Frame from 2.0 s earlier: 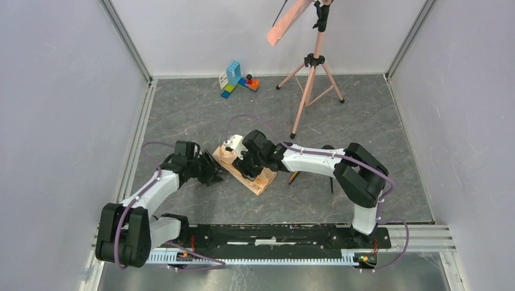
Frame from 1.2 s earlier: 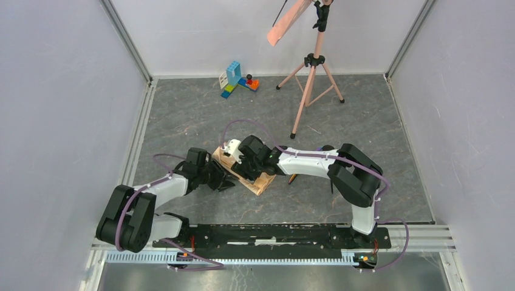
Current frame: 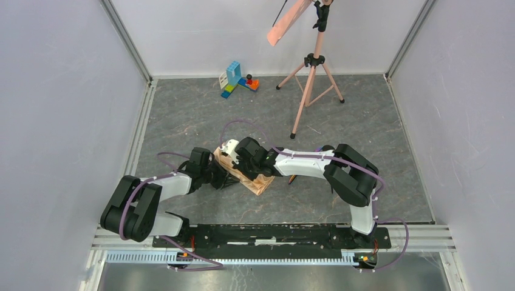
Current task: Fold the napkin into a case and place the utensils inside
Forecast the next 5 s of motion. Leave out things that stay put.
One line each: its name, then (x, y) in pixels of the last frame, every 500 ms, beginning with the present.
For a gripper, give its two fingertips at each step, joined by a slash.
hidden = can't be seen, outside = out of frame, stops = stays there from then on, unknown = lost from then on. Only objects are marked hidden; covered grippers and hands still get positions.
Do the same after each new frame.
peach satin napkin: (244, 170) (244, 171) (243, 170) (243, 169) (243, 169) (241, 169) (239, 168) (237, 170) (232, 180) (227, 189) (226, 191)
robot's left gripper: (238, 180)/(238, 180) (239, 180)/(239, 180) (226, 177)/(226, 176) (230, 162)/(230, 162) (230, 163)/(230, 163) (230, 163)/(230, 163) (229, 163)/(229, 163) (204, 145)/(210, 140) (188, 148)/(195, 143) (193, 149)/(200, 144) (213, 161)/(218, 157)
robot's right gripper: (245, 173)/(245, 173) (243, 176)/(243, 176) (243, 175)/(243, 175) (242, 175)/(242, 175) (238, 180)/(246, 167) (232, 179)/(241, 166) (238, 172)/(239, 171) (234, 176)/(234, 176) (212, 195)/(212, 195) (229, 187)/(230, 187) (236, 165)/(243, 159)

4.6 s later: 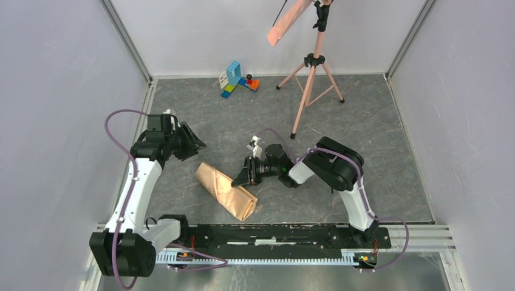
peach satin napkin: (226, 191) (226, 191) (226, 189) (230, 184) (236, 182) (239, 181) stops
robot's left gripper: (198, 151)/(205, 146) (215, 163)/(219, 159) (214, 169)/(219, 165) (208, 158)/(216, 151) (212, 161)/(222, 154) (211, 176)/(219, 167) (211, 184)/(219, 174) (209, 173)/(219, 162) (204, 170)/(216, 159) (211, 159)/(222, 149) (210, 154)/(222, 146)
robot's right gripper: (233, 184)/(235, 184) (230, 181)/(235, 173) (249, 209)/(251, 205) (237, 208)/(240, 202) (256, 198)/(261, 191) (255, 185)/(262, 178) (261, 180)/(267, 176) (257, 175)/(263, 171) (261, 180)/(267, 176) (258, 190)/(264, 185) (267, 177)/(277, 171)

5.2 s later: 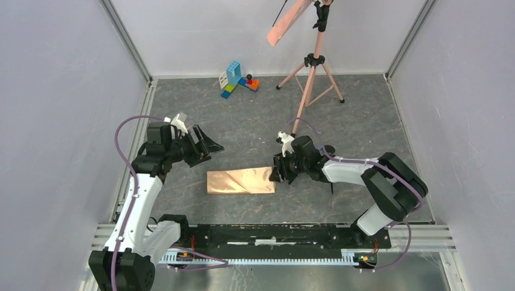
peach satin napkin: (241, 181) (212, 188) stops
black spoon: (330, 169) (330, 169) (330, 169) (330, 169) (331, 168) (305, 153) (280, 153) (259, 148) (255, 154) (256, 159) (257, 161)
robot's left gripper: (211, 156)/(222, 148) (210, 158)/(222, 151) (211, 161)/(223, 155) (221, 163)/(232, 159) (231, 169)/(241, 169) (256, 167)/(264, 168) (277, 166)/(283, 167) (267, 160)/(267, 160) (246, 165)/(246, 165) (246, 171)/(246, 171) (243, 173)/(243, 173)
robot's right gripper: (270, 179)/(276, 175) (240, 185)/(245, 182) (254, 173)/(267, 161) (321, 158)/(340, 158) (328, 161)/(333, 161) (310, 141)/(310, 141) (274, 146)/(274, 146) (266, 143)/(275, 137) (277, 117)/(290, 113) (272, 142)/(279, 139) (273, 148)/(282, 144)

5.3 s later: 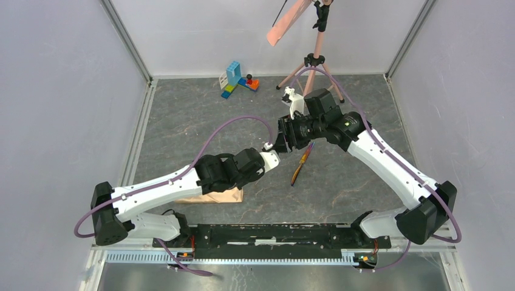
black spoon: (257, 162) (258, 163) (258, 163) (253, 172) (243, 182) (233, 183) (224, 182) (221, 182) (221, 182) (216, 183) (211, 185)
robot's left gripper: (244, 171)/(244, 171) (245, 172)/(245, 172) (244, 172)/(244, 172) (236, 162)/(247, 177) (217, 146)/(235, 153) (222, 151)/(239, 158) (219, 149)/(236, 156) (216, 150)/(233, 157) (215, 151)/(232, 157) stops
robot's right gripper: (272, 150)/(281, 146) (273, 160)/(278, 157) (271, 155)/(277, 153) (276, 163)/(276, 163) (262, 181)/(262, 181) (259, 180)/(259, 180) (244, 177)/(244, 177) (248, 176)/(248, 176) (247, 178)/(247, 178) (241, 180)/(241, 180) (234, 183)/(234, 183)

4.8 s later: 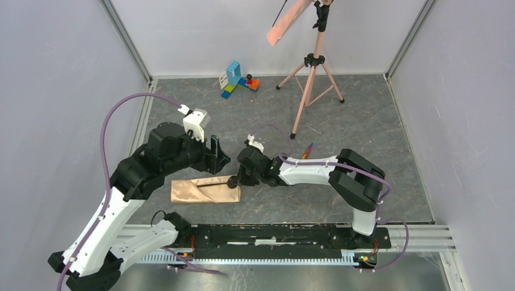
black spoon: (212, 184) (208, 186) (203, 188) (198, 185) (195, 184) (196, 185) (196, 185) (196, 185) hidden hidden (196, 185)
iridescent knife: (302, 164) (302, 164) (302, 164) (302, 164) (302, 164) (302, 164) (302, 164) (302, 164) (302, 164) (292, 171) (268, 191)
robot's left gripper: (213, 151)/(230, 158) (212, 152)/(229, 159) (208, 151)/(226, 156) (207, 150)/(225, 156) (207, 150)/(225, 156) (207, 150)/(225, 156) (210, 149)/(229, 155) (265, 181)/(282, 185) (293, 168)/(306, 173) (291, 176)/(292, 177) (259, 199)/(259, 199)
robot's right gripper: (236, 181)/(236, 181) (231, 184)/(231, 184) (226, 184)/(226, 184) (221, 182)/(221, 182) (217, 181)/(217, 181) (214, 181)/(223, 181) (251, 168)/(270, 157) (335, 153)/(356, 156) (333, 163)/(352, 167) (331, 165)/(348, 168) (306, 175)/(322, 170)

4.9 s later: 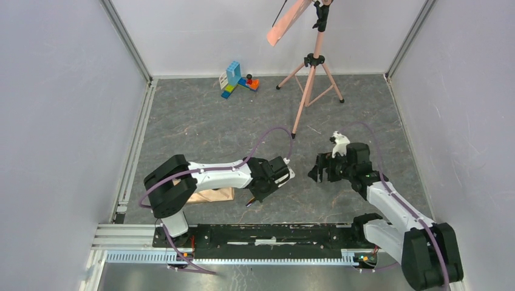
black spoon: (196, 185) hidden (196, 185) (196, 185) (196, 185) (196, 185) (196, 185) hidden hidden hidden (207, 182)
robot's left gripper: (260, 197)/(260, 197) (256, 193)/(261, 205) (226, 151)/(241, 166) (205, 144)/(226, 150) (199, 146)/(221, 151) (198, 148)/(220, 151) (200, 164)/(223, 159) (212, 183)/(231, 175) (220, 190)/(237, 180) (231, 186)/(247, 177) (231, 172)/(250, 171)
robot's right gripper: (309, 173)/(325, 170) (300, 167)/(316, 155) (288, 184)/(291, 161) (268, 198)/(263, 184) (265, 203)/(262, 194) (262, 197)/(262, 197) (268, 197)/(268, 197) (271, 197)/(272, 188) (275, 178)/(279, 171) (285, 169)/(290, 163) (297, 162)/(302, 157)

